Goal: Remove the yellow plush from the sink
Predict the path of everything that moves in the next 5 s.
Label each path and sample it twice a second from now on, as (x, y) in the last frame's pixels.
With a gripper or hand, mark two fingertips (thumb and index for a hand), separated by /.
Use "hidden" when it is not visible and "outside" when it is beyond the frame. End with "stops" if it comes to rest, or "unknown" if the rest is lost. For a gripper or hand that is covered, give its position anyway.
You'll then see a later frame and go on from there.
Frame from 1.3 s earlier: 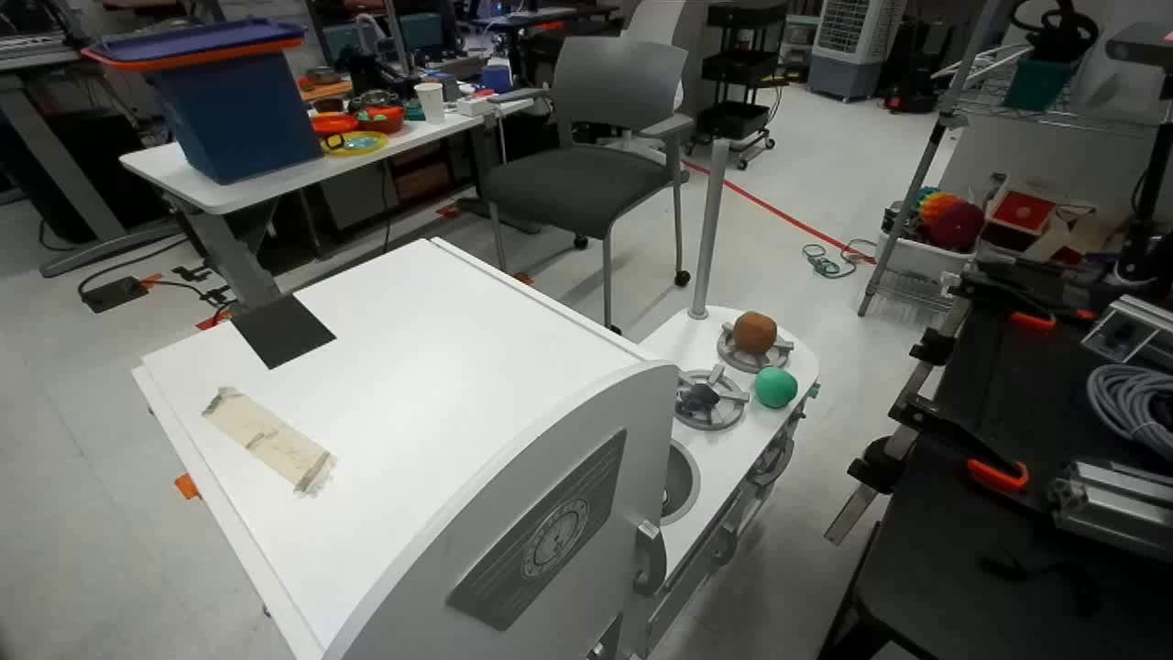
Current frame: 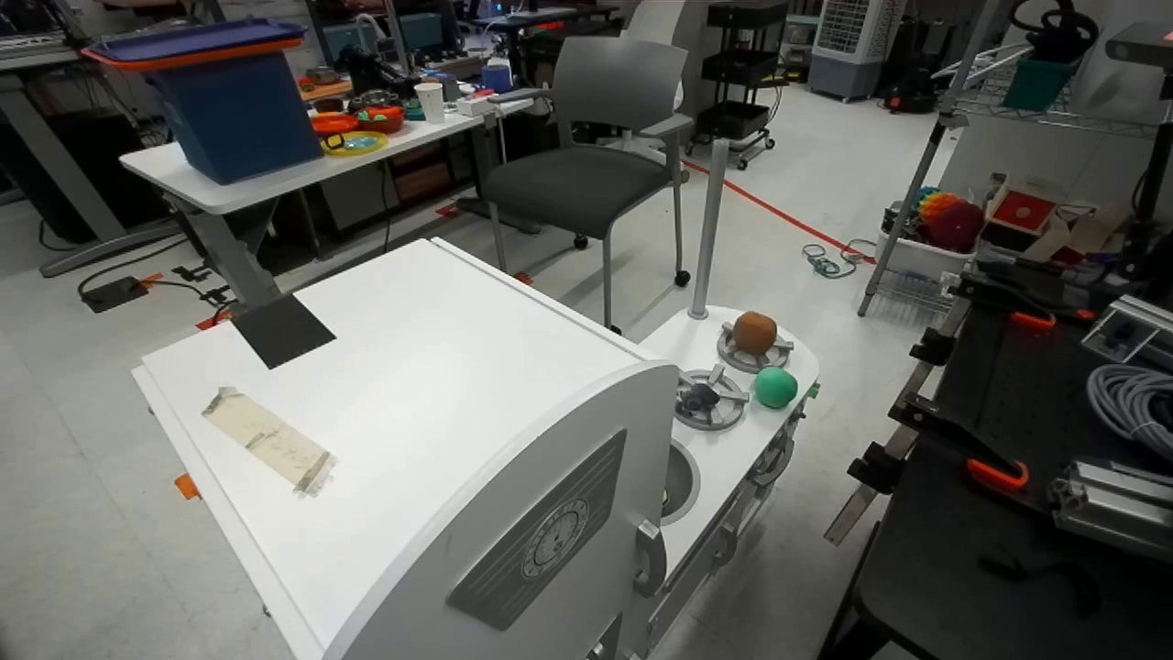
black robot gripper: outside outside (938, 194)/(968, 181) (785, 311)/(838, 295) (672, 407)/(742, 399) (637, 470)/(705, 472) (630, 489)/(690, 497) (624, 508)/(676, 521) (629, 504)/(670, 516) (636, 494)/(667, 503) (648, 483)/(676, 488)
operator's hand: outside outside outside (1053, 62)/(1027, 88) (1022, 104)/(992, 136) (980, 164)/(956, 190) (978, 188)/(955, 213) (976, 212)/(953, 236) (1012, 183)/(989, 207) (1058, 141)/(1034, 166) (1081, 120)/(1057, 145)

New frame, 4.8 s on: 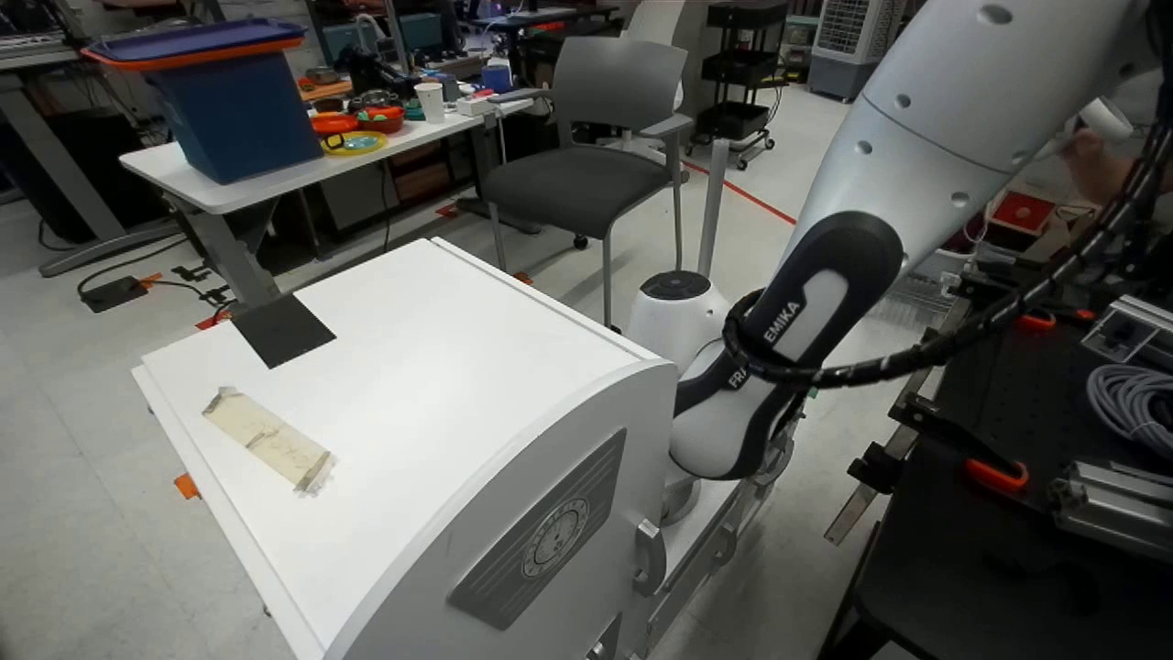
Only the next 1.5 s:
black robot gripper: (640, 488)/(665, 495) (660, 475)/(692, 476) (680, 463)/(719, 458) (698, 451)/(744, 440)
operator's hand: (1085, 115)/(1061, 141) (1075, 127)/(1050, 152) (1065, 138)/(1039, 162) (1056, 148)/(1028, 172)

